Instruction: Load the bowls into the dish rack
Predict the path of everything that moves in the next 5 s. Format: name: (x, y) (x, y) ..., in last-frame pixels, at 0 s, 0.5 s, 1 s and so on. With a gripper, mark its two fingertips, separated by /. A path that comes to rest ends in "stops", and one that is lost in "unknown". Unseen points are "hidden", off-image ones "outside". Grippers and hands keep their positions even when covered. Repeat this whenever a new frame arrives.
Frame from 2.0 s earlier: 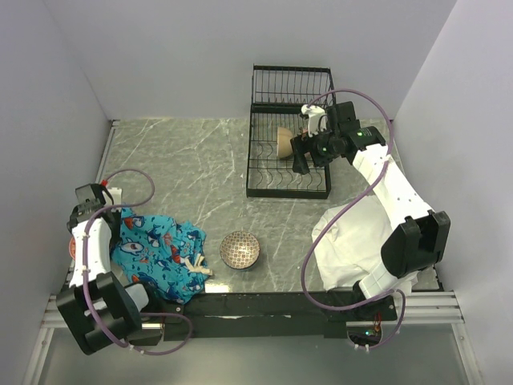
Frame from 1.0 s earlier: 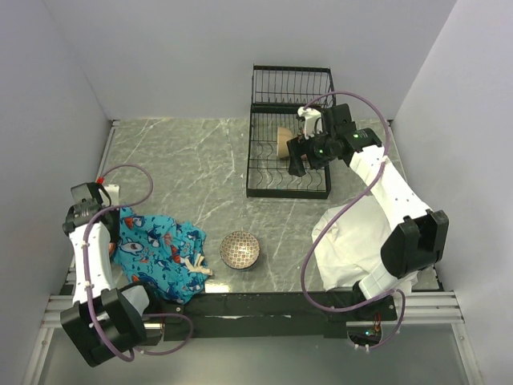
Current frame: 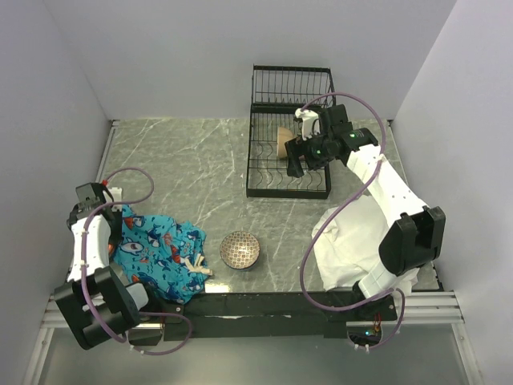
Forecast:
white bowl with red floral pattern: (95, 243) (102, 214) (128, 176) (219, 143) (259, 145) (260, 143) (262, 143) (264, 144) stops
robot's left gripper: (113, 242)/(114, 242) (108, 226)/(108, 226) (143, 171)/(143, 171) (220, 138)/(220, 138) (251, 140)/(251, 140) (254, 135)/(254, 135) (256, 139)/(256, 139) (259, 139)/(259, 139) (259, 138)/(259, 138) stops
robot's right gripper: (288, 174)/(308, 163) (287, 172)/(307, 162) (291, 172)/(313, 163) (328, 154)/(355, 150) (334, 166)/(361, 162) (338, 166)/(364, 163) (337, 168)/(364, 165) (337, 168)/(363, 165) (337, 167)/(364, 164) (336, 168)/(363, 165) (333, 168)/(360, 164)

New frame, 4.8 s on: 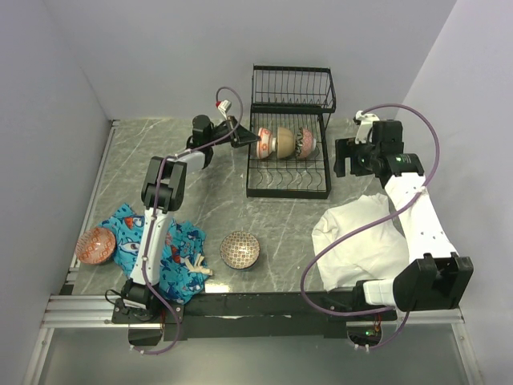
robot's left gripper: (261, 139)/(261, 139) (262, 139)/(263, 138) (248, 135)/(249, 134) (226, 167)/(229, 171) (223, 250)/(221, 260) (233, 261)/(231, 271) (236, 261)/(234, 269) (236, 264)/(234, 270) (236, 265)/(235, 270) (238, 264)/(238, 264) (236, 262)/(236, 263)
robot's right gripper: (335, 168)/(361, 164) (333, 168)/(359, 164) (332, 168)/(359, 163) (331, 184)/(357, 179) (336, 190)/(362, 182) (337, 197)/(365, 187) (337, 200)/(365, 190) (337, 201)/(365, 191) stops

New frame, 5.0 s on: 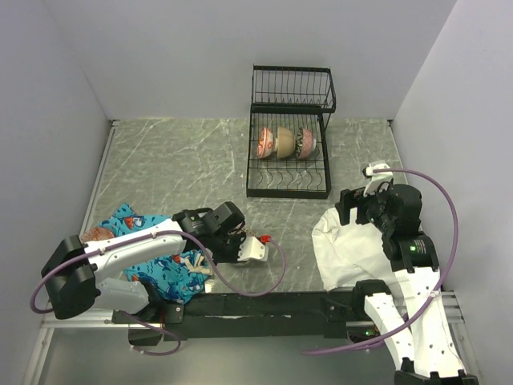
brown lattice-patterned bowl: (240, 247) (240, 248) (240, 248) (239, 248) (239, 248) (239, 248) (239, 243) (275, 197) (307, 162) (326, 156) (321, 165)
robot's left gripper: (236, 262)/(236, 263) (237, 262)/(236, 267) (237, 265)/(237, 266) (236, 262)/(235, 271) (237, 263)/(236, 271) (238, 267)/(238, 267) (236, 259)/(236, 260) (265, 226)/(265, 226) (313, 182)/(313, 182) (325, 152)/(325, 152) (320, 153)/(320, 153)
robot's right gripper: (337, 203)/(364, 195) (337, 203)/(365, 195) (337, 205)/(365, 197) (336, 205)/(363, 197) (336, 205)/(363, 198) (336, 206)/(363, 199) (338, 204)/(365, 198) (343, 192)/(371, 189) (353, 187)/(381, 189) (355, 187)/(382, 191) (357, 184)/(384, 188)

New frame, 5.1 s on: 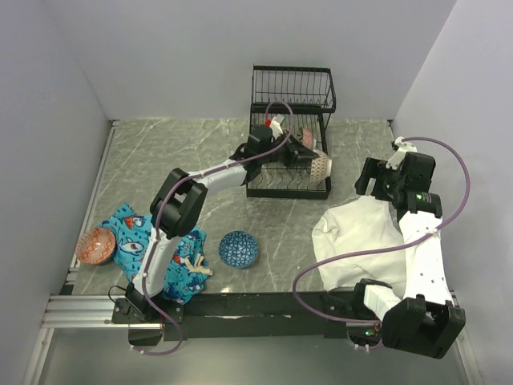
brown lattice-patterned bowl: (320, 166) (311, 173) stops
bowl with blue inside and red diamond-patterned outside: (238, 249) (238, 249) (238, 249) (238, 249) (238, 249) (238, 249) (238, 249) (238, 249) (238, 247) (247, 230) (280, 166)
robot's left gripper: (317, 156)/(318, 156) (308, 161)/(309, 161) (303, 162)/(306, 156) (288, 156)/(294, 152) (260, 213)/(264, 223) (229, 267)/(228, 279) (230, 263)/(230, 274) (231, 266)/(231, 278) (232, 263)/(232, 269) (246, 250)/(246, 250) (280, 181)/(280, 181)
robot's right gripper: (357, 184)/(384, 188) (357, 185)/(384, 190) (357, 180)/(383, 185) (356, 179)/(383, 183) (357, 187)/(385, 187) (357, 197)/(387, 195) (359, 200)/(389, 200) (363, 200)/(393, 203) (366, 202)/(396, 205) (369, 197)/(398, 202) (366, 175)/(392, 180)

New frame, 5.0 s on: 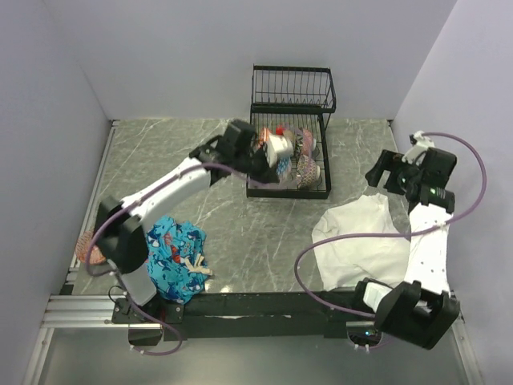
bowl with blue inside and red diamond-patterned outside: (281, 165) (301, 156) (291, 158) (290, 163) (289, 167) (287, 170) (287, 171) (289, 172) stops
robot's left gripper: (280, 181)/(280, 181) (299, 157)/(299, 157) (289, 154)/(289, 154) (289, 157)/(289, 157) (288, 162)/(288, 162) (287, 165)/(288, 164) (286, 171)/(289, 168) (278, 167)/(283, 167) (253, 166)/(259, 169) (280, 173)/(282, 183) (288, 178)/(290, 190)
robot's right gripper: (366, 174)/(392, 180) (354, 164)/(379, 165) (354, 164)/(379, 165) (348, 164)/(373, 165) (345, 166)/(370, 166) (342, 166)/(367, 165) (339, 166)/(364, 165) (338, 164)/(362, 162) (337, 165)/(362, 163) (337, 170)/(361, 168) (340, 173)/(365, 172)

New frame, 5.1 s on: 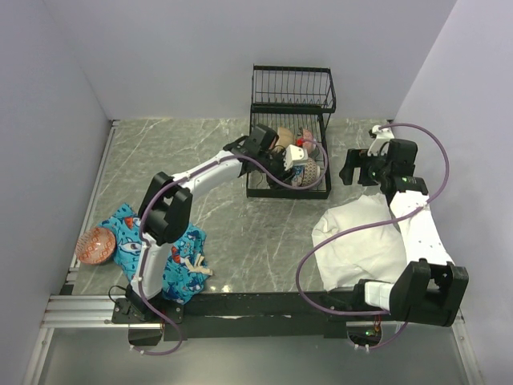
robot's left gripper: (291, 177)/(292, 188) (291, 182)/(292, 185) (289, 184)/(289, 184) (287, 173)/(287, 174) (286, 169)/(287, 169) (289, 165)/(289, 164) (286, 164)/(286, 164) (288, 170)/(291, 166) (284, 170)/(289, 165) (267, 163)/(273, 160) (235, 155)/(244, 161)

